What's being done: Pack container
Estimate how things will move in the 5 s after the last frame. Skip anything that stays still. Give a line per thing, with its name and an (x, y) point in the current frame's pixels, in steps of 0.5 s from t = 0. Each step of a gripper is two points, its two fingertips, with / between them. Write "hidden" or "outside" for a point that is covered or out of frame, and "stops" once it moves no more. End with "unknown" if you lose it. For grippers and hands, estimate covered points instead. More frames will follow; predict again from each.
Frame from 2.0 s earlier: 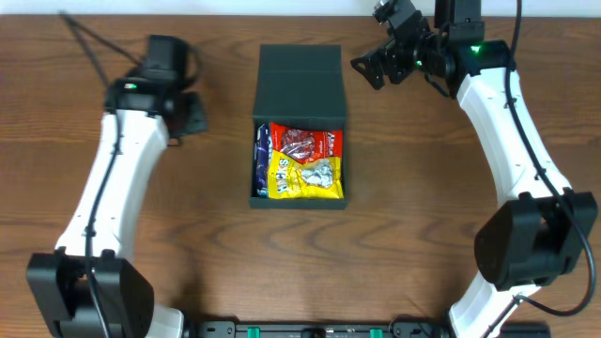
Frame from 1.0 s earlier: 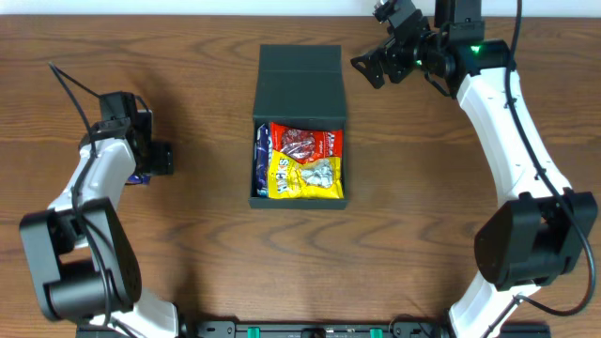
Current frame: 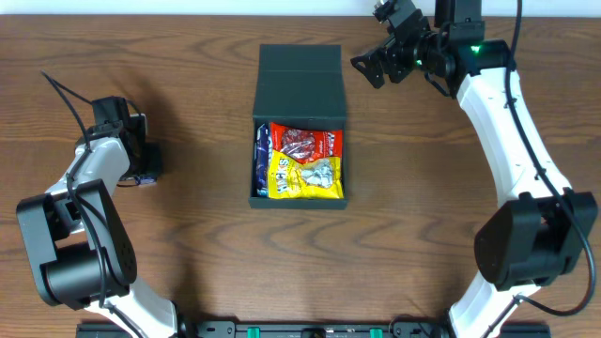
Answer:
blue Eclipse gum pack: (142, 174) (161, 146) hidden hidden (320, 151) (324, 136) (325, 132) stops
dark green box with hinged lid: (299, 127) (299, 127) (299, 127) (299, 127) (299, 127) (299, 127) (299, 127) (299, 127) (299, 127) (298, 124) (298, 109)
left gripper: (156, 173)/(127, 173) (175, 144)/(146, 145) (285, 124)/(257, 116) (318, 140)/(291, 130) (333, 149)/(306, 139) (321, 113)/(285, 103) (286, 101)/(263, 97) (247, 98)/(242, 100) (247, 92)/(245, 96) (251, 87)/(251, 90) (248, 58)/(248, 63)
right gripper: (352, 62)/(377, 87) (365, 54)/(386, 81) (390, 42)/(405, 71) (390, 42)/(405, 71) (390, 42)/(405, 71) (389, 45)/(404, 74) (378, 63)/(388, 82) (364, 85)/(368, 91) (346, 93)/(347, 98) (342, 80)/(343, 90) (349, 60)/(349, 76)

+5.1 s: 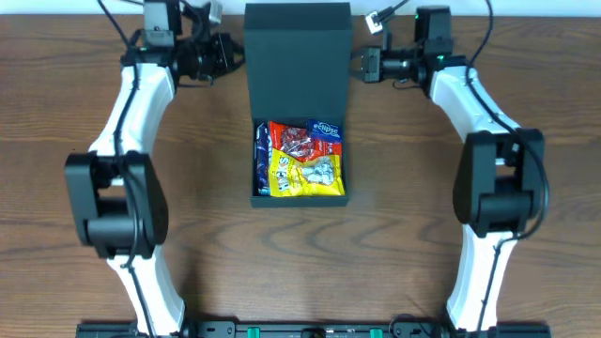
dark green box with hinged lid: (299, 105) (299, 126) (300, 161) stops
left gripper: (247, 52)/(247, 56) (241, 64)/(241, 68) (232, 72)/(232, 75) (212, 94)/(212, 98) (202, 159)/(202, 163) (216, 241)/(215, 245) (231, 262)/(221, 284) (237, 259)/(220, 297) (205, 223)/(202, 258) (185, 212)/(193, 236) (184, 209)/(193, 235)
right gripper: (350, 56)/(350, 73) (356, 80)/(356, 96) (345, 91)/(346, 95) (352, 75)/(353, 79) (360, 120)/(362, 125) (377, 232)/(379, 236) (374, 261)/(394, 283) (367, 266)/(406, 304) stops

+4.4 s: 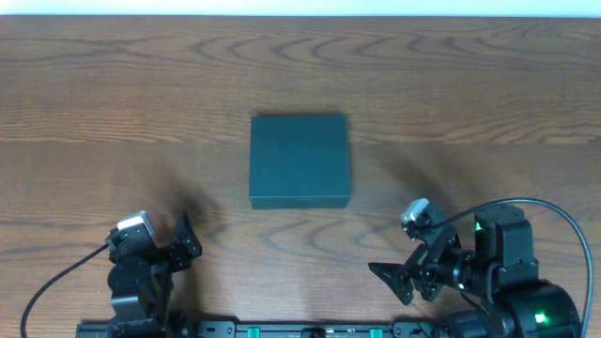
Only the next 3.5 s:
right gripper: (368, 265)/(407, 303) (369, 264)/(406, 305) (369, 264)/(405, 306) (370, 263)/(405, 308) (363, 265)/(391, 307) stops

